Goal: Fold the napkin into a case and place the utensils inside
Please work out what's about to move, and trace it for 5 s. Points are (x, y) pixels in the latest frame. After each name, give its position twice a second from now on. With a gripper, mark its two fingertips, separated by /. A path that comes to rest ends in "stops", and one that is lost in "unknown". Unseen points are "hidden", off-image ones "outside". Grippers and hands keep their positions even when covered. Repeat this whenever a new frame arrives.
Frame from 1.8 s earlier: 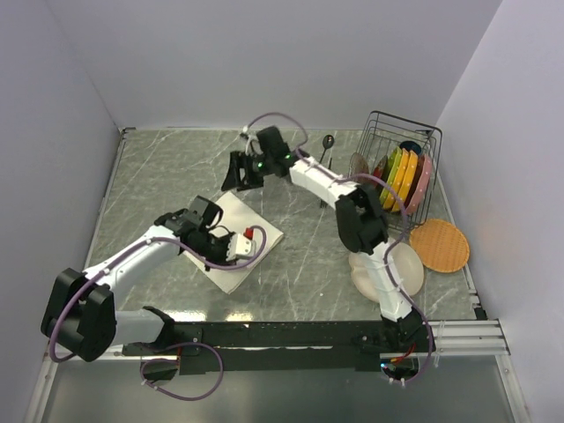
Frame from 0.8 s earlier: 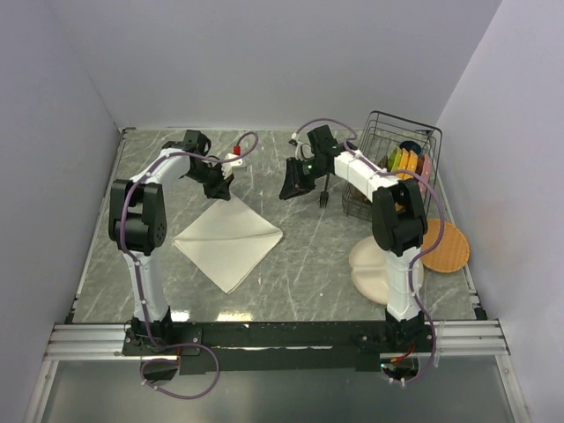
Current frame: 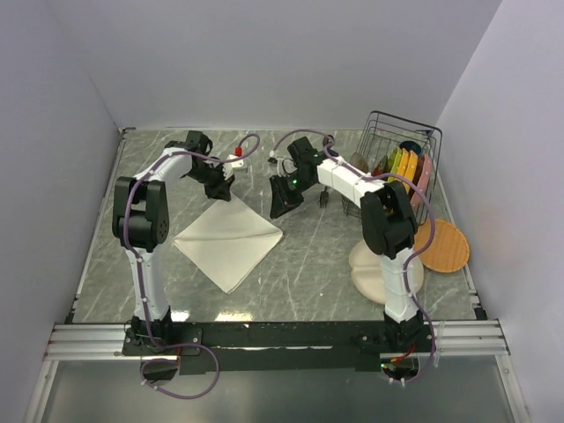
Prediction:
robot's left gripper: (231, 199)/(231, 200) (234, 200)/(234, 201) (235, 199)/(235, 200) (236, 195)/(236, 198) (208, 170)/(215, 180) (221, 232)/(228, 225) (225, 233)/(231, 224) (221, 237)/(225, 228) (206, 238)/(208, 228) (236, 226)/(240, 223) (256, 236)/(258, 233)
robot's right gripper: (271, 217)/(274, 217) (276, 228)/(278, 228) (278, 235)/(280, 235) (279, 236)/(286, 234) (277, 211)/(291, 207) (236, 236)/(250, 231) (231, 240)/(245, 240) (248, 236)/(260, 242) (253, 237)/(264, 242) (253, 222)/(263, 224) (268, 241)/(271, 242)

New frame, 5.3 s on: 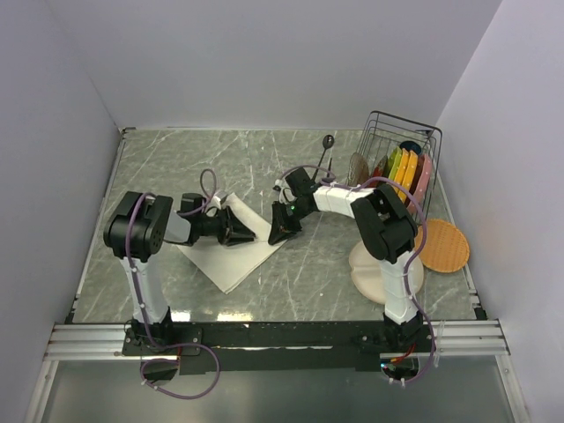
robot's left gripper: (252, 239)/(255, 235) (222, 235)/(224, 230) (207, 195)/(215, 195) (196, 212)/(205, 214) (199, 235)/(206, 236) (212, 214)/(219, 217) (234, 189)/(242, 198) (246, 206)/(248, 212) (249, 213)/(249, 214) (250, 210)/(250, 211) (245, 206)/(247, 216)
robot's right gripper: (270, 243)/(271, 243) (271, 243)/(272, 243) (265, 238)/(270, 238) (249, 200)/(255, 198) (265, 233)/(270, 231) (273, 254)/(280, 252) (266, 201)/(279, 200) (263, 209)/(278, 210) (257, 209)/(271, 210) (252, 215)/(261, 215) (256, 220)/(256, 220)

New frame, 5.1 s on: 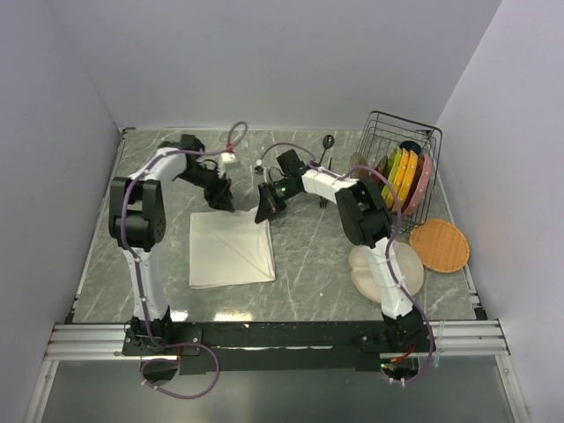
white cloth napkin: (231, 249) (228, 250) (230, 249) (232, 248) (236, 247) (245, 224) (242, 180) (235, 173) (233, 204) (231, 226) (230, 236)
robot's left gripper: (233, 198)/(236, 210) (217, 205)/(219, 216) (213, 204)/(214, 217) (212, 207)/(211, 219) (211, 216)/(211, 222) (206, 206)/(206, 206) (201, 161)/(201, 161) (191, 162)/(191, 162) (188, 217)/(188, 217) (189, 248)/(190, 251) (174, 234)/(180, 250)
robot's right gripper: (256, 222)/(256, 222) (250, 220)/(250, 220) (250, 222)/(250, 222) (247, 221)/(247, 221) (249, 220)/(249, 220) (256, 204)/(256, 204) (257, 153)/(257, 153) (256, 168)/(256, 168) (252, 220)/(252, 220) (254, 250)/(254, 250) (272, 266)/(259, 244)

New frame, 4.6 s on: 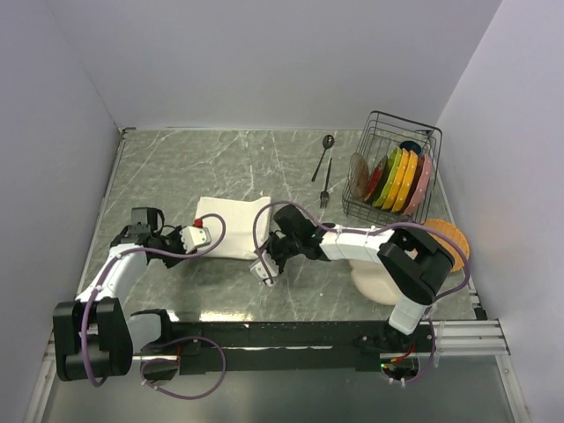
robot's left gripper: (187, 248)/(190, 256) (175, 230)/(180, 245) (189, 203)/(200, 210) (188, 200)/(201, 203) (187, 197)/(200, 200) (193, 199)/(201, 201) (194, 195)/(202, 195) (203, 198)/(209, 199) (206, 198)/(206, 198) (200, 196)/(200, 196) (192, 199)/(203, 199)
robot's right gripper: (255, 254)/(255, 254) (270, 258)/(261, 234) (269, 203)/(280, 197) (265, 207)/(272, 207) (263, 207)/(270, 208) (269, 209)/(270, 209) (270, 209)/(270, 209) (269, 209)/(269, 209) (267, 210)/(267, 210) (263, 208)/(263, 208) (259, 204)/(270, 203)

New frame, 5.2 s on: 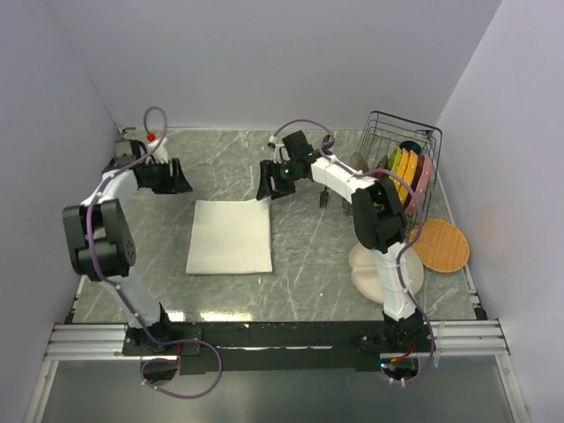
white cloth napkin: (230, 237) (230, 237) (229, 230) (228, 228) (229, 226) (228, 224) (231, 224) (232, 224) (232, 224) (232, 227) (234, 233)
robot's left gripper: (181, 189)/(193, 189) (206, 212)/(212, 209) (207, 210)/(213, 205) (210, 221)/(219, 215) (217, 255)/(221, 237) (208, 249)/(210, 232) (182, 194)/(187, 194) (213, 204)/(216, 206) (219, 212)/(222, 212) (214, 217)/(216, 217) (213, 235)/(214, 235)
robot's right gripper: (258, 198)/(271, 198) (248, 197)/(255, 199) (248, 197)/(257, 199) (235, 202)/(248, 207) (232, 250)/(246, 262) (240, 251)/(254, 258) (250, 227)/(265, 228) (266, 171)/(273, 172) (239, 192)/(244, 195) (244, 198)/(248, 201) (245, 203)/(256, 214)

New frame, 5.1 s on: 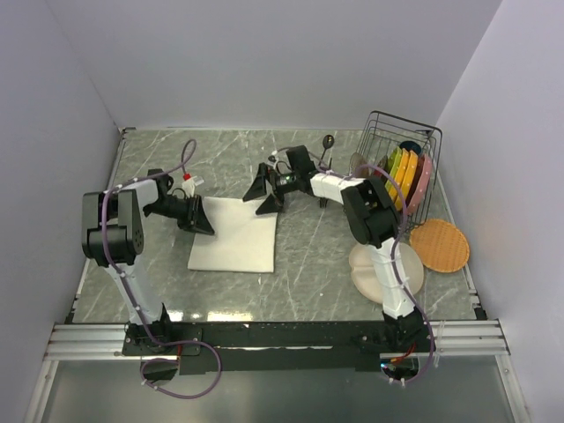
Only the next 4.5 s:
robot's left gripper: (212, 232)/(214, 232) (213, 220)/(216, 220) (210, 227)/(212, 226) (210, 224)/(213, 223) (206, 217)/(213, 217) (203, 214)/(212, 213) (195, 208)/(205, 207) (186, 200)/(196, 199) (185, 195)/(194, 193) (179, 199)/(188, 196)
robot's right gripper: (244, 200)/(256, 211) (234, 191)/(243, 206) (240, 202)/(250, 216) (254, 185)/(262, 192) (274, 199)/(284, 202) (268, 201)/(275, 203) (269, 202)/(269, 202) (258, 201)/(258, 201) (258, 215)/(258, 215) (252, 227)/(252, 227)

